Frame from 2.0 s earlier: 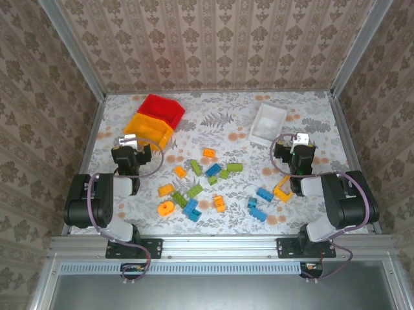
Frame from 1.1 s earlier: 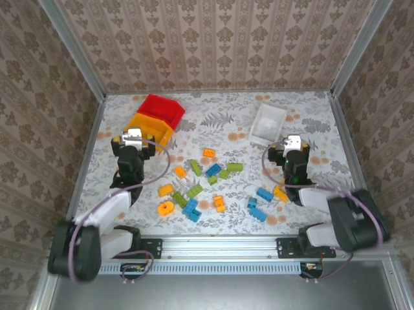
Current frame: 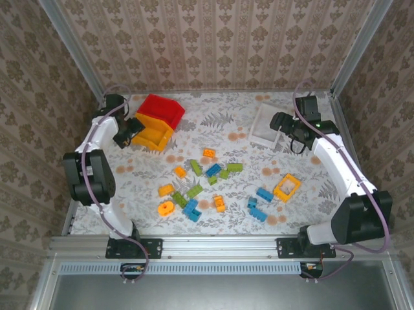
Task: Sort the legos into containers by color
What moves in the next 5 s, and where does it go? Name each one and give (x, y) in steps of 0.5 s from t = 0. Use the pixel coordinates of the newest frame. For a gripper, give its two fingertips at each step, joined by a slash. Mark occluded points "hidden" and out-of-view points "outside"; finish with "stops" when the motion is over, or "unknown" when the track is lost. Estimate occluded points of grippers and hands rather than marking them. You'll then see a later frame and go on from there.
yellow bin: (149, 132) (149, 132) (159, 132) (177, 133) stops
red bin: (162, 111) (162, 111) (182, 120) (205, 130) stops
white bin: (268, 125) (268, 125) (268, 125) (268, 126) (261, 127) (253, 129) (244, 131) stops
small orange brick: (209, 153) (209, 153) (209, 153) (211, 157) (211, 160) (212, 161) (212, 163) hidden hidden hidden hidden
orange window frame brick: (287, 187) (287, 187) (287, 187) (287, 187) (287, 187) (287, 187) (287, 187) (287, 187) (285, 183) (275, 159) (265, 136)
robot's left gripper: (127, 143)/(140, 132) (138, 144)/(146, 139) (146, 139)/(148, 138) (164, 135)/(165, 135) (169, 140)/(170, 140) (164, 132)/(165, 132) (159, 129)/(169, 129) (184, 139)/(198, 139) (225, 170)/(239, 174) (227, 168)/(240, 172) (213, 152)/(227, 153)
robot's right gripper: (277, 123)/(296, 132) (281, 128)/(298, 136) (278, 127)/(291, 132) (278, 130)/(283, 131) (271, 131)/(273, 132) (255, 133)/(258, 133) (252, 129)/(264, 129) (295, 160)/(305, 167) (289, 189)/(297, 195) (290, 190)/(293, 192) (272, 139)/(274, 139)

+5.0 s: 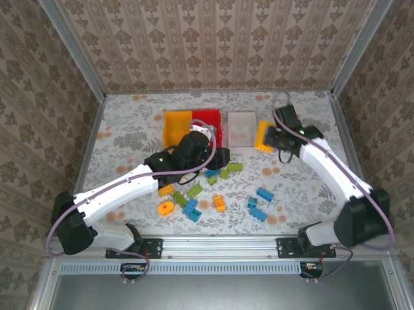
orange window frame brick: (265, 136) (243, 123) (241, 132) stops
long green brick: (196, 167) (196, 167) (196, 167) (196, 167) (196, 167) (195, 168) (193, 164) (185, 146) (181, 136) (183, 137) (184, 138)
robot's left gripper: (213, 152)/(227, 154) (199, 145)/(213, 145) (192, 154)/(206, 153) (182, 163)/(195, 161) (185, 172)/(196, 168) (190, 170)/(199, 166) (189, 165)/(193, 164) (177, 130)/(181, 130) (177, 136)/(184, 135) (177, 132)/(186, 130) (222, 173)/(232, 176)
robot's right gripper: (273, 140)/(274, 140) (249, 124)/(250, 124) (246, 132)/(250, 131) (244, 123)/(251, 123) (240, 143)/(251, 143) (239, 162)/(249, 161) (235, 162)/(244, 162) (226, 162)/(234, 161) (229, 160)/(238, 160) (257, 171)/(268, 174) (263, 193)/(274, 204)

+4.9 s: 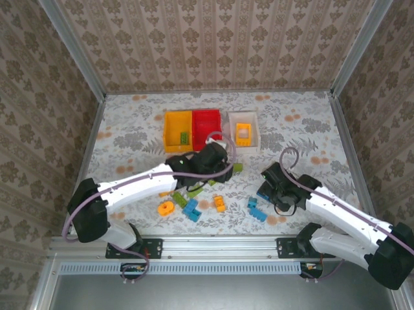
long blue brick: (265, 194) (265, 194) (265, 193) (258, 171) (224, 140) (209, 136) (205, 137) stops
round orange brick: (166, 208) (166, 208) (166, 208) (166, 208) (166, 208) (166, 208) (166, 208) (166, 208) (166, 208) (164, 207) (154, 212)
robot's left gripper: (218, 167)/(228, 169) (225, 174)/(236, 178) (225, 173)/(235, 177) (214, 165)/(224, 168) (182, 140)/(193, 138) (175, 147)/(186, 144) (168, 160)/(179, 157) (172, 191)/(182, 186) (174, 205)/(184, 196) (178, 204)/(187, 196) (179, 202)/(185, 196)
robot's right gripper: (264, 192)/(277, 201) (258, 181)/(263, 199) (267, 188)/(268, 198) (263, 174)/(264, 178) (219, 130)/(223, 132) (206, 133)/(210, 133) (201, 133)/(210, 135) (202, 141)/(215, 139) (210, 175)/(222, 171) (211, 175)/(223, 173) (212, 177)/(224, 175)

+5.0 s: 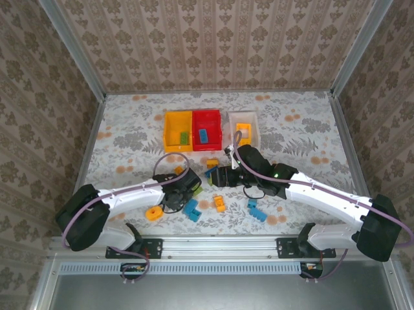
round orange brick: (154, 212) (154, 212) (154, 212) (154, 212) (154, 212) (154, 212) (154, 211) (154, 206) (200, 155) (238, 128) (243, 132)
robot's left gripper: (179, 202)/(185, 196) (175, 172)/(181, 168) (174, 133)/(180, 131) (173, 139)/(184, 137) (152, 145)/(164, 140) (117, 188)/(127, 179) (109, 198)/(119, 189) (108, 199)/(118, 189) (152, 162)/(161, 155) (197, 149)/(207, 145) (204, 154)/(214, 152)
robot's right gripper: (212, 177)/(224, 175) (211, 173)/(222, 171) (197, 165)/(209, 161) (197, 167)/(210, 163) (178, 203)/(189, 190) (164, 225)/(169, 205) (156, 220)/(161, 203) (153, 216)/(156, 207) (189, 159)/(196, 154) (237, 125)/(246, 126) (240, 130)/(252, 132)

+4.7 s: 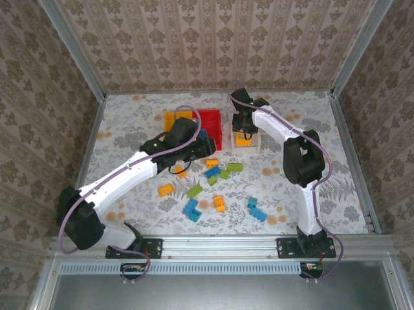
long green brick: (195, 191) (195, 191) (195, 191) (195, 191) (192, 184) (190, 178) (183, 156) (173, 129) (180, 131) hidden hidden
robot's left gripper: (202, 150)/(212, 147) (202, 156)/(212, 155) (197, 166)/(207, 169) (188, 184)/(199, 190) (190, 186)/(200, 193) (193, 189)/(198, 193) (178, 144)/(184, 145) (172, 126)/(177, 126) (173, 125)/(183, 125) (176, 129)/(186, 128) (197, 178)/(208, 179)
robot's right gripper: (239, 128)/(247, 130) (239, 127)/(251, 129) (241, 128)/(253, 130) (223, 170)/(237, 168) (228, 171)/(241, 170) (229, 171)/(241, 170) (217, 165)/(229, 163) (195, 143)/(206, 143) (197, 145)/(210, 145) (235, 170)/(249, 170) (242, 197)/(260, 201)

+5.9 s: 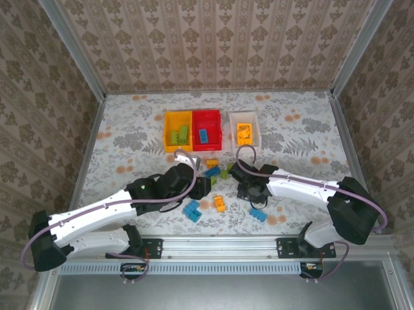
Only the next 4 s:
small teal brick: (250, 198) hidden (209, 133) (213, 133) hidden (213, 133) (213, 133) hidden (213, 133)
long green brick: (235, 167) (235, 167) (235, 167) (235, 167) (235, 167) hidden (236, 166) (229, 147) hidden
robot's left gripper: (199, 181)/(209, 183) (180, 159)/(191, 158) (178, 160)/(189, 159) (192, 163)/(203, 165) (224, 155)/(231, 164) (233, 162)/(237, 172) (235, 168)/(237, 174) (233, 161)/(236, 167) (180, 125)/(186, 127)
robot's right gripper: (244, 194)/(251, 197) (202, 137)/(209, 138) (200, 129)/(212, 129) (211, 118)/(224, 119) (265, 161)/(281, 163) (272, 166)/(287, 170) (271, 167)/(286, 170) (268, 167)/(283, 170) (220, 162)/(235, 158)

